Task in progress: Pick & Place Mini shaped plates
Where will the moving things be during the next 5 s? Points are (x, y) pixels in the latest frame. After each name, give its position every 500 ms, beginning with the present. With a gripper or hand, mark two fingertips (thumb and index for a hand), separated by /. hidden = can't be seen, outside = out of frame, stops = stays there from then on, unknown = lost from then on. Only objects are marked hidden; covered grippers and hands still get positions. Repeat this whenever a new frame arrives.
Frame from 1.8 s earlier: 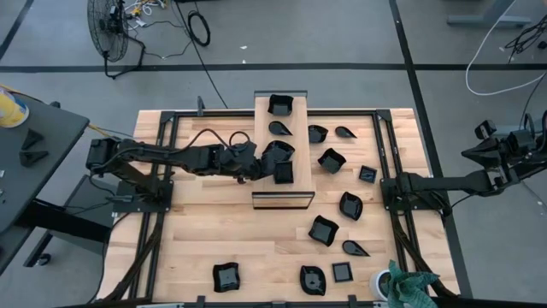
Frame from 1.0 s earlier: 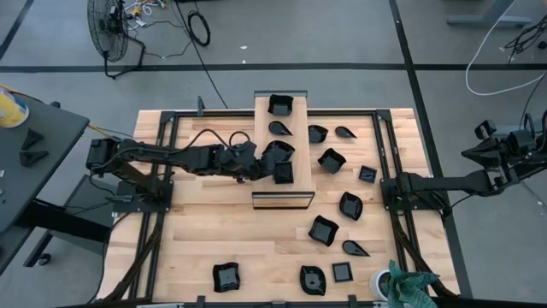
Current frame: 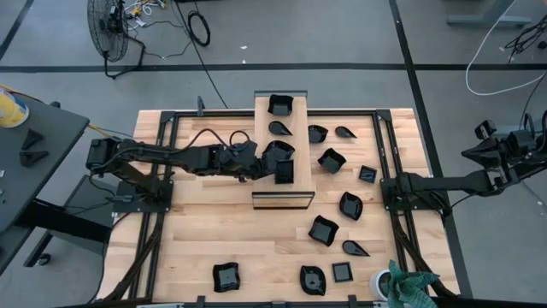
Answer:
robot's left gripper: (278, 170)/(279, 170) (278, 170)/(279, 169) (277, 171)/(280, 170) (277, 174)/(279, 174) (255, 186)/(257, 187) (235, 218)/(237, 221) (228, 234)/(229, 246) (223, 253)/(222, 266) (223, 257)/(222, 270) stops

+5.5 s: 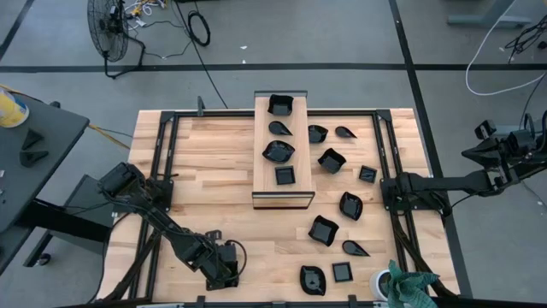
black wavy square bowl: (226, 275) (227, 273) (229, 272) (232, 227) (234, 181) (245, 132) (251, 105) (263, 89) (280, 91) (276, 97) (277, 97)
human hand: outside outside outside outside outside outside outside outside (220, 306)/(205, 297) (237, 306)/(211, 291) (237, 306)/(210, 291)
robot's left gripper: (225, 262)/(225, 268) (225, 266)/(225, 266) (226, 264)/(226, 264) (221, 231)/(221, 231) (226, 179)/(226, 179) (239, 133)/(239, 133) (245, 103)/(245, 103) (259, 93)/(259, 93) (276, 95)/(276, 95) (272, 101)/(272, 101) (271, 102)/(272, 102)

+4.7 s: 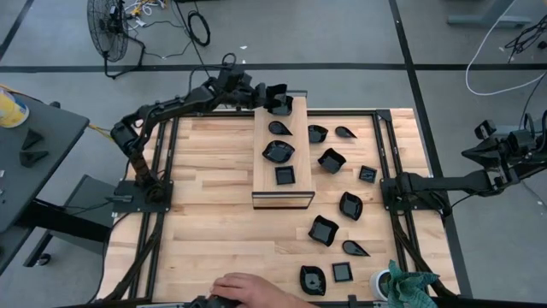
human hand: (237, 306)/(210, 291) (237, 306)/(210, 292) (237, 306)/(210, 292) (237, 306)/(211, 293) (237, 306)/(211, 293) (232, 306)/(209, 294) (225, 306)/(205, 296) (218, 306)/(201, 298) outside outside outside
robot's left gripper: (271, 101)/(271, 101) (272, 102)/(272, 102) (272, 102)/(272, 102) (272, 102)/(272, 102) (272, 102)/(272, 102) (272, 103)/(272, 102) (270, 102)/(273, 101) (270, 98)/(273, 97) (268, 97)/(271, 97) (268, 108)/(270, 110) (254, 123)/(256, 127)

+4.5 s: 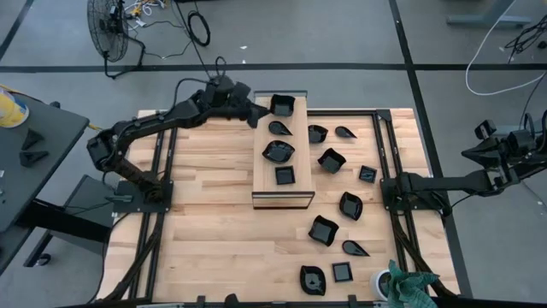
robot's left gripper: (268, 108)/(270, 110) (254, 123)/(256, 127) (248, 144)/(250, 149) (246, 163)/(246, 168) (231, 171)/(231, 176) (225, 182)/(225, 183) (222, 186)/(222, 186) (219, 187)/(219, 187) (212, 188)/(212, 189) stops

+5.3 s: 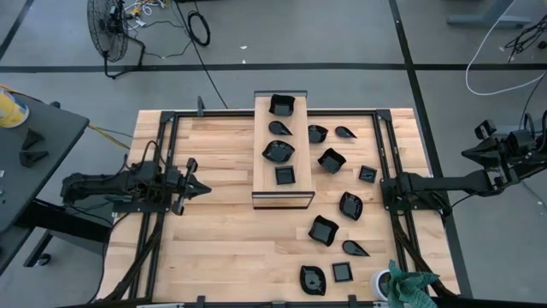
robot's right gripper: (462, 154)/(462, 153) (462, 154)/(462, 154) (462, 154)/(462, 153) (470, 143)/(470, 142) (449, 129)/(449, 129) (422, 118)/(422, 117) (406, 119)/(406, 118) (392, 121)/(392, 121) (394, 116)/(394, 116) (372, 128)/(373, 128) (357, 137)/(358, 137)

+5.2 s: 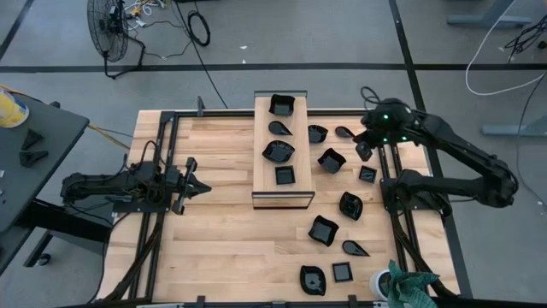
black wavy square bowl: (332, 161) (332, 161) (332, 161) (332, 161) (332, 161) (332, 161) (332, 161) (331, 162) (331, 161) (335, 158) (332, 135)
robot's right gripper: (353, 141)/(355, 139) (346, 150)/(351, 143) (341, 152)/(346, 144) (339, 166)/(345, 158) (333, 157)/(340, 150) (329, 157)/(336, 149) (331, 158)/(336, 152) (333, 157)/(335, 154) (335, 155)/(336, 154) (341, 152)/(341, 152) (342, 132)/(342, 132)

